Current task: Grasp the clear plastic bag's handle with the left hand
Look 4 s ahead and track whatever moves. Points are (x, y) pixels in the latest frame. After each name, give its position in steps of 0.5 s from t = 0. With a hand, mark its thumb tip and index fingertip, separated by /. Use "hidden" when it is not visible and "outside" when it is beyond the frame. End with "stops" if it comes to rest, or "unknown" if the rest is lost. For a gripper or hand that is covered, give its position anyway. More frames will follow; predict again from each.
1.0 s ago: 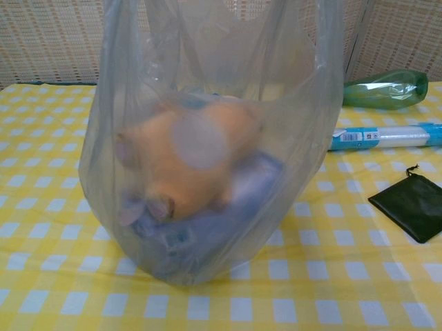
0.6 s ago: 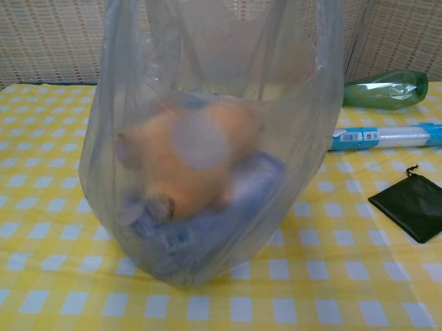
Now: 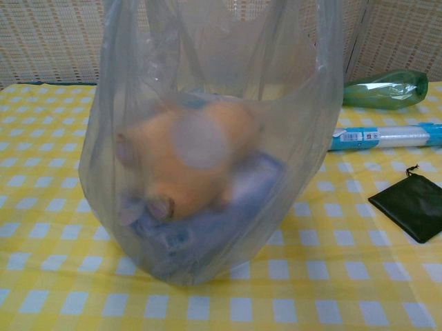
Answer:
clear plastic bag with items: (211, 134) (211, 134) (209, 134) (211, 136) (211, 139) (213, 147) (213, 152) (215, 135) (200, 134)
black five-fingered robot hand: outside (0, 7)/(59, 0) (0, 10)/(135, 0) (75, 26)/(204, 0) (156, 44)/(266, 0) (222, 60)/(318, 0) (283, 8)/(376, 0) (307, 0)/(401, 0) (290, 0)/(380, 0)

